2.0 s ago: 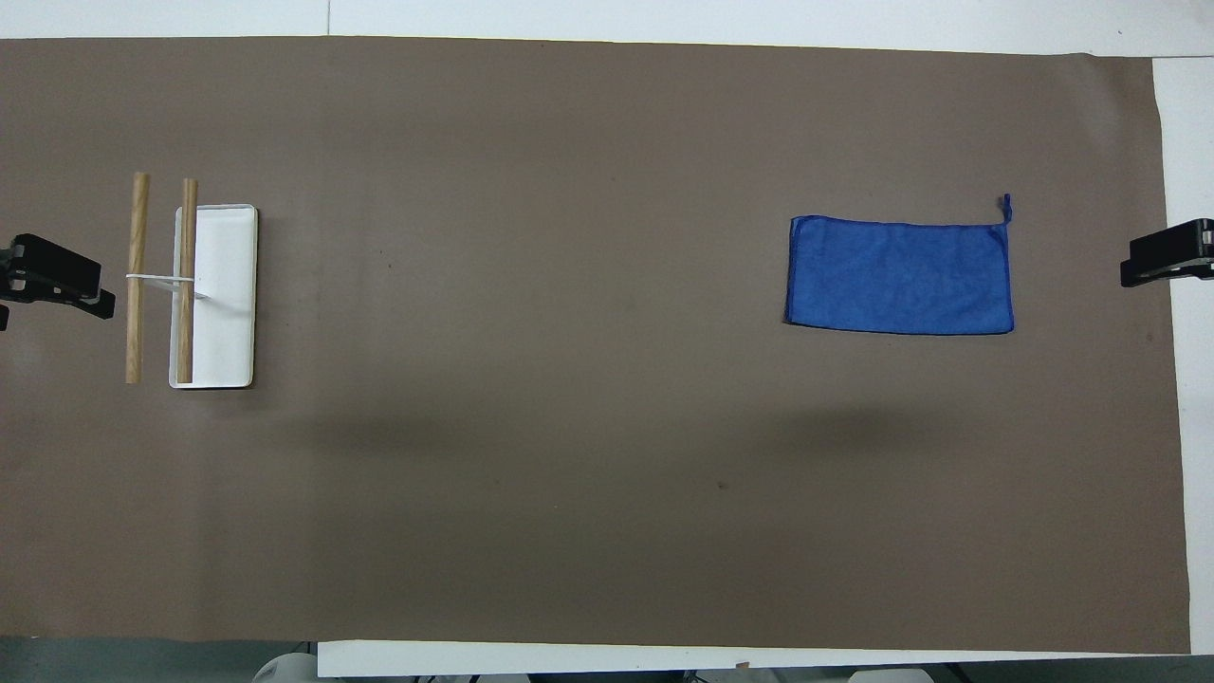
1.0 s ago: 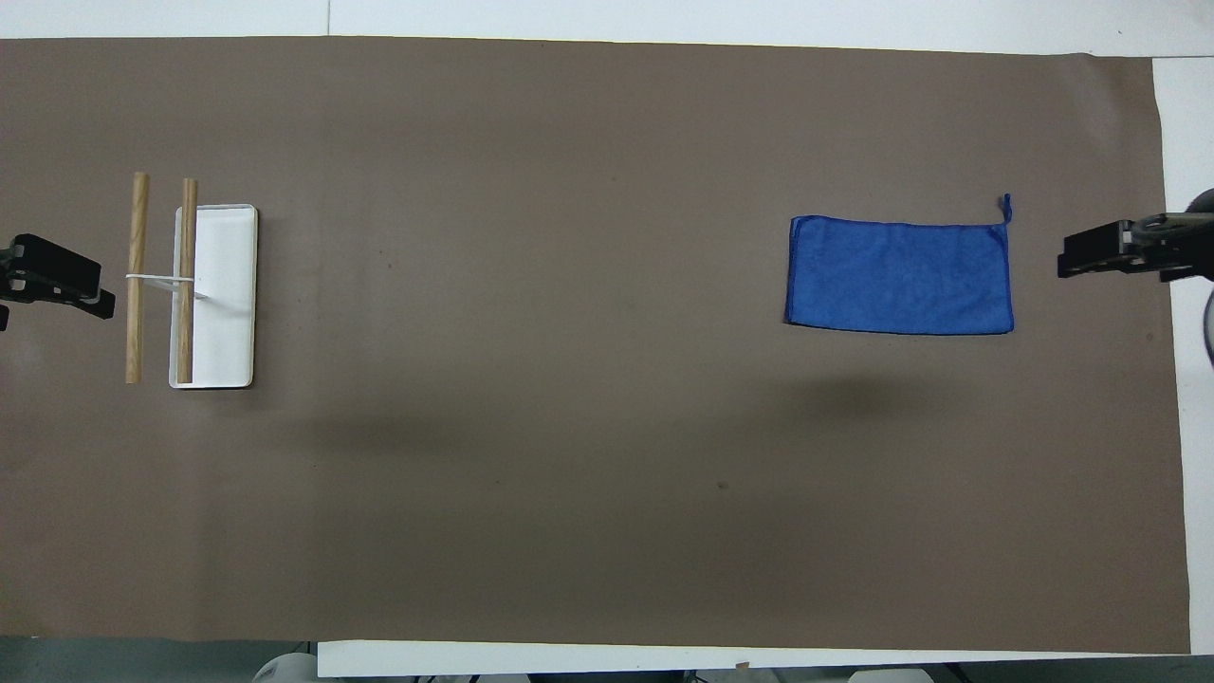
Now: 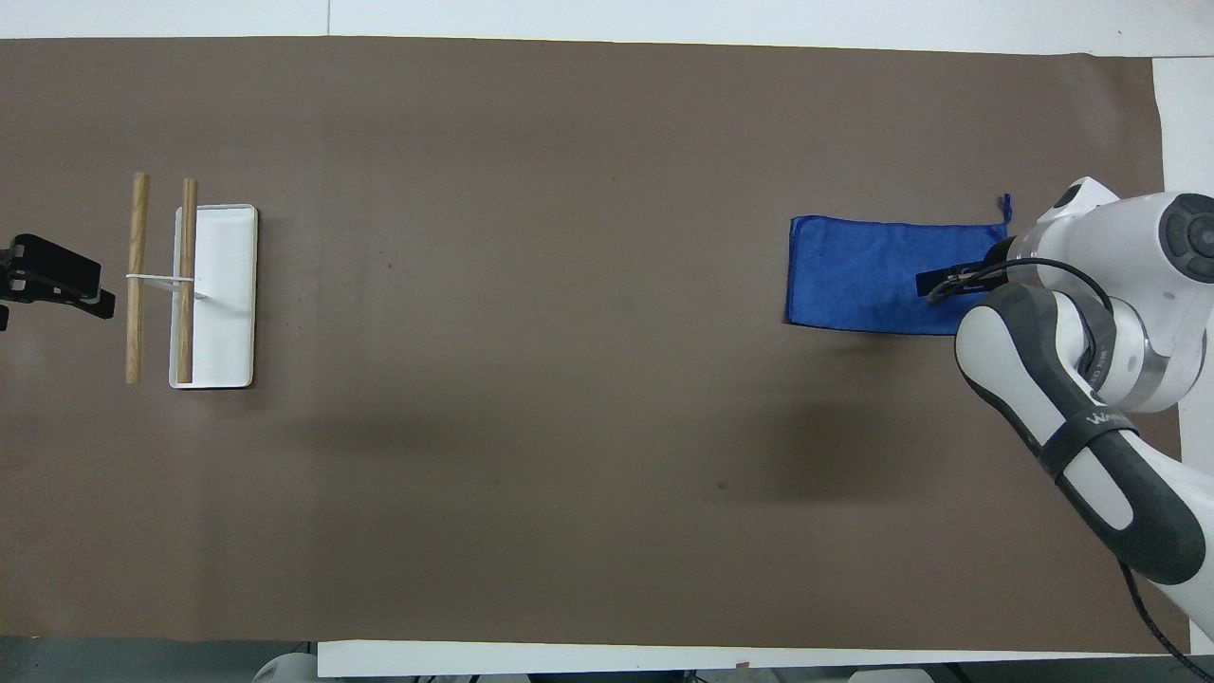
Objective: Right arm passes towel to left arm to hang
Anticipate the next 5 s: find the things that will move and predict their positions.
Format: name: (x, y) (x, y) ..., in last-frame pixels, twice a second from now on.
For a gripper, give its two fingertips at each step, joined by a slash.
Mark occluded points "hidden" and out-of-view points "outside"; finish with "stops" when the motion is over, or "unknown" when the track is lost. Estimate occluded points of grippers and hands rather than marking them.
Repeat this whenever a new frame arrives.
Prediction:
blue towel: (901, 275) (901, 275) (902, 275) (903, 278) (864, 276) (733, 299) (542, 299) (349, 291) (324, 296) stops
robot's left gripper: (102, 306)/(2, 319) (102, 306)/(2, 319) (102, 306)/(2, 319) (102, 306)/(2, 319) (106, 314)/(6, 326) (118, 314)/(20, 341) (228, 294)/(186, 374) (293, 274)/(287, 365) (295, 250)/(300, 342) (317, 269)/(320, 332) (321, 297)/(322, 300)
robot's right gripper: (988, 276)/(921, 284) (970, 278)/(911, 286) (962, 279)/(912, 287) (939, 279)/(932, 280) (906, 273)/(902, 273) (763, 279)/(759, 277) (571, 274)/(569, 269) (389, 277)/(388, 271) (372, 281)/(371, 274) stops

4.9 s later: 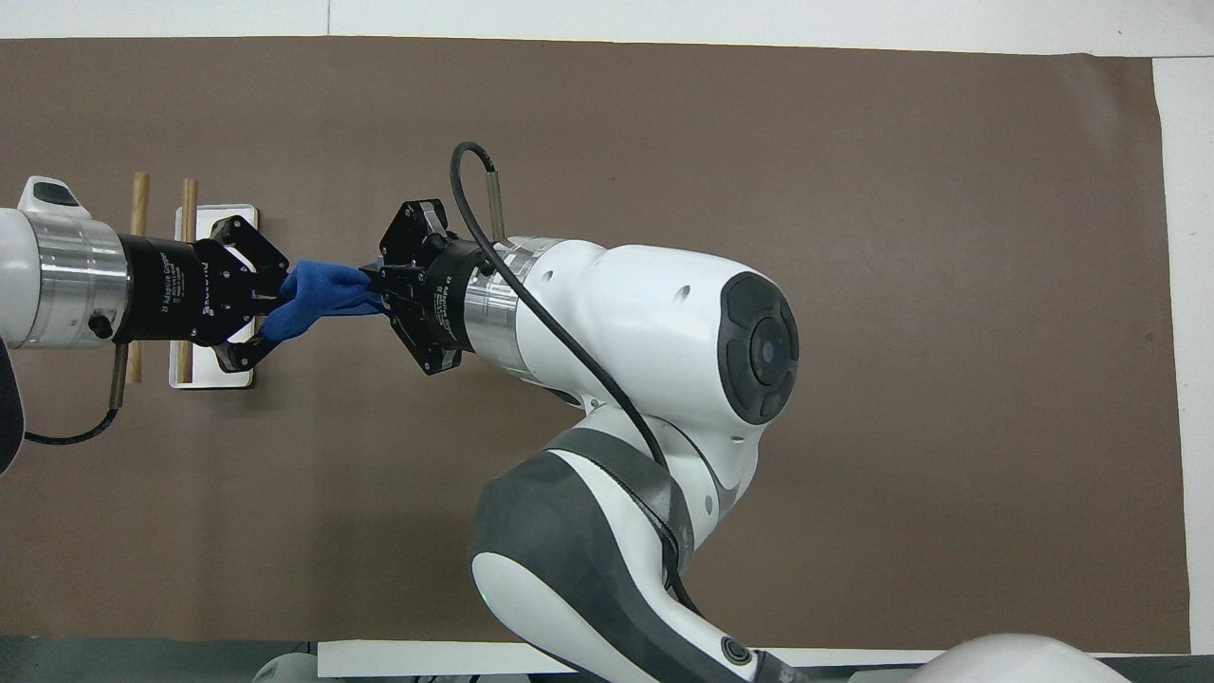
blue towel: (322, 296) (333, 296) (333, 277) (306, 271) (259, 256) (224, 250) (189, 238) (158, 212) (131, 211) (144, 229) (160, 237)
robot's left gripper: (322, 297)/(322, 301) (321, 292)/(321, 295) (308, 256)/(308, 259) (269, 241)/(269, 244) (191, 218)/(190, 220) (152, 212)/(152, 214) (127, 202)/(126, 205) (87, 166)/(86, 168) (50, 158)/(49, 160) (51, 183)/(49, 185) (71, 202)/(70, 204)
robot's right gripper: (372, 280)/(371, 274) (378, 291)/(373, 258) (393, 307)/(377, 232) (607, 277)/(535, 218) (932, 249)/(846, 225) (1146, 284)/(1045, 277) (1174, 295)/(1070, 289) stops

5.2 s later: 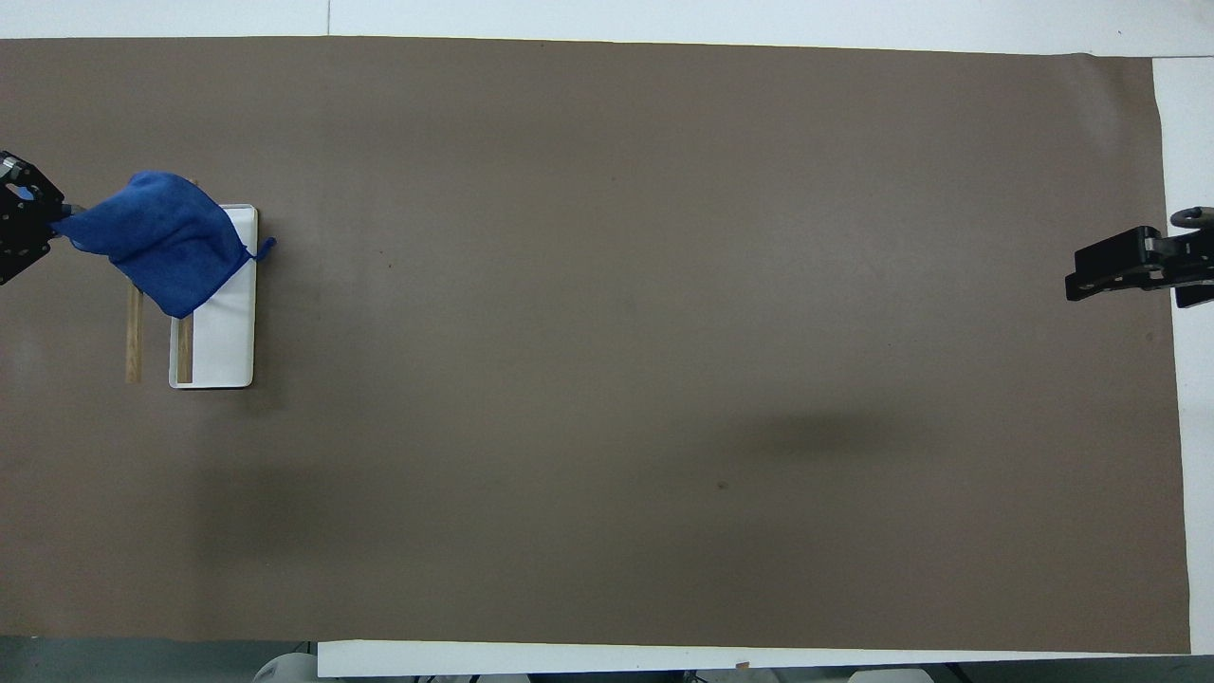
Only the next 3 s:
robot's left gripper: (80, 212)/(79, 215) (91, 211)/(91, 213) (79, 224)/(79, 230) (63, 228)/(51, 274) (6, 220)/outside outside (40, 293)/outside
robot's right gripper: (1179, 296)/(1075, 289) (1179, 296)/(1075, 289) (1179, 296)/(1075, 289) (1179, 296)/(1075, 289) (1179, 296)/(1075, 289) (1207, 297)/(1104, 289) (1204, 297)/(1102, 291)

